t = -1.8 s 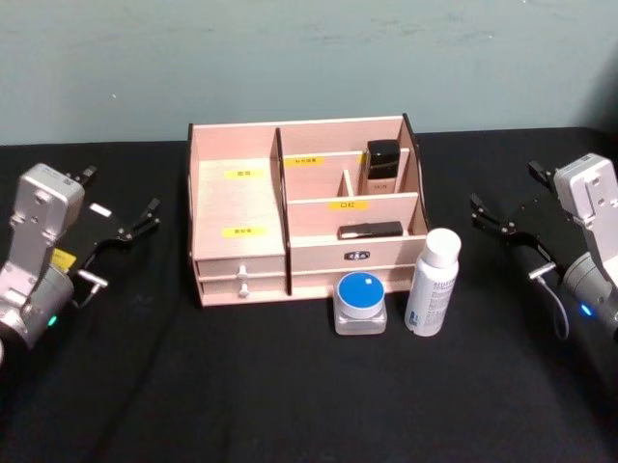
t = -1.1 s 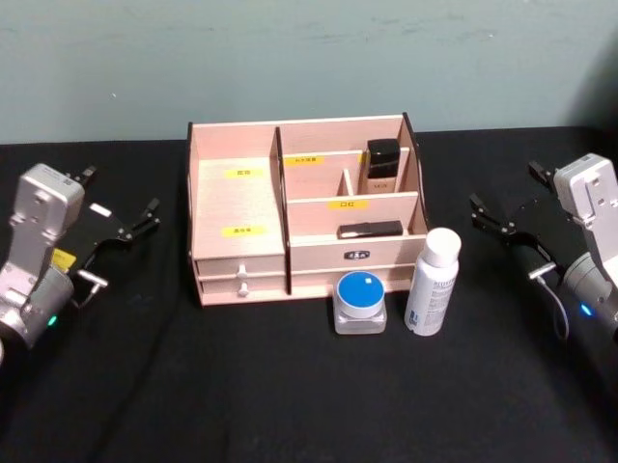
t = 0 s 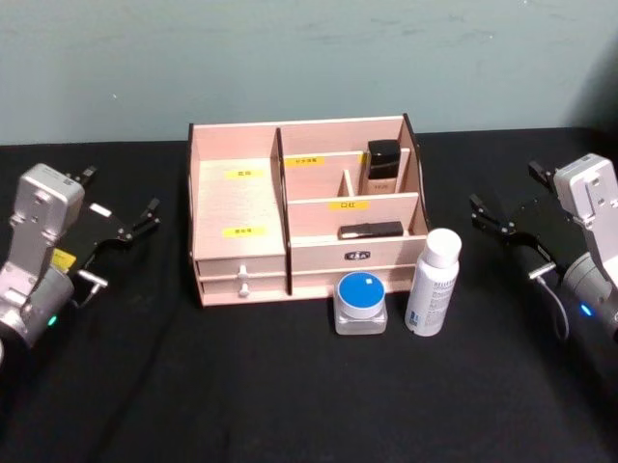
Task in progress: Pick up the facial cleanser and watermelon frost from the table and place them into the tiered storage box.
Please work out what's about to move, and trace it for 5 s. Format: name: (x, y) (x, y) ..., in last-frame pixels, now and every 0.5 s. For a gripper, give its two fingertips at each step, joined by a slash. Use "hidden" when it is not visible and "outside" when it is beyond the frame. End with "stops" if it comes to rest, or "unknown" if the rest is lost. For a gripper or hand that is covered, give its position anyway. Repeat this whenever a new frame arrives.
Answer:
white cleanser bottle: (433, 284) (433, 284) (433, 284) (433, 284) (433, 284) (433, 286) (433, 287) (432, 288) (432, 288) (435, 278) (432, 238)
robot's right gripper: (477, 201)/(533, 170) (472, 182)/(531, 142) (446, 214)/(504, 168) (439, 269)/(491, 224) (429, 297)/(476, 256) (412, 289)/(457, 252) (400, 285)/(444, 248) (402, 283)/(442, 248) (408, 276)/(435, 254) (410, 274)/(436, 251) (417, 235)/(445, 211)

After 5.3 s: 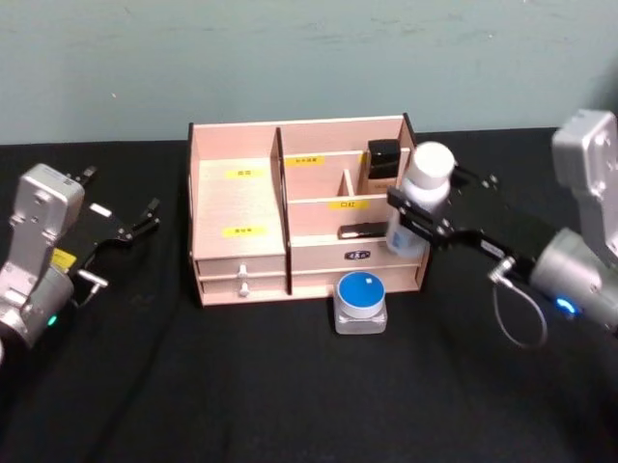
white cleanser bottle: (420, 201) (374, 167) (344, 145) (336, 140) (327, 146) (324, 165) (316, 174) (300, 174) stops
robot's right gripper: (394, 194)/(423, 167) (343, 150)/(371, 125) (317, 138)/(344, 114) (312, 133)/(339, 111) (305, 139)/(331, 117) (302, 160)/(327, 138) (302, 163)/(326, 141) (297, 166)/(335, 132) (300, 160)/(342, 119) (312, 155)/(356, 108) (324, 181)/(368, 131)

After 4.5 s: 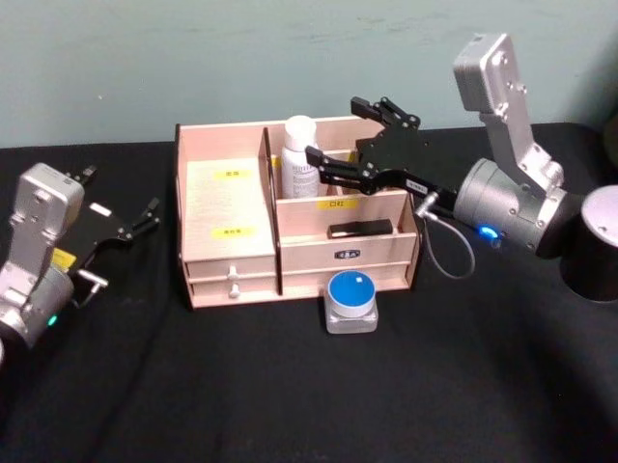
robot's right gripper: (312, 155)/(356, 108) (324, 181)/(368, 131) (333, 239)/(378, 187) (343, 293)/(386, 244) (356, 325)/(402, 281) (357, 331)/(403, 290) (348, 328)/(392, 288) (338, 324)/(382, 286) (337, 317)/(381, 279) (334, 311)/(377, 274) (329, 311)/(372, 273)

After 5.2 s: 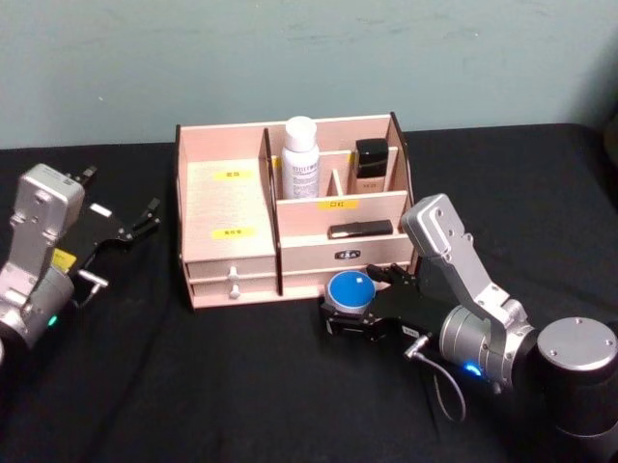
clear jar with blue lid: (351, 304) (351, 304) (349, 303) (346, 295) (296, 256) (243, 219) (233, 193) (229, 192) (225, 196) stops
robot's right gripper: (329, 312)/(372, 274) (332, 309)/(370, 275) (335, 305)/(366, 278) (331, 297)/(362, 269) (290, 262)/(321, 228) (219, 222)/(250, 187) (216, 193)/(248, 162) (214, 188)/(245, 159) (210, 193)/(241, 163) (206, 186)/(249, 145) (258, 123)/(312, 77)

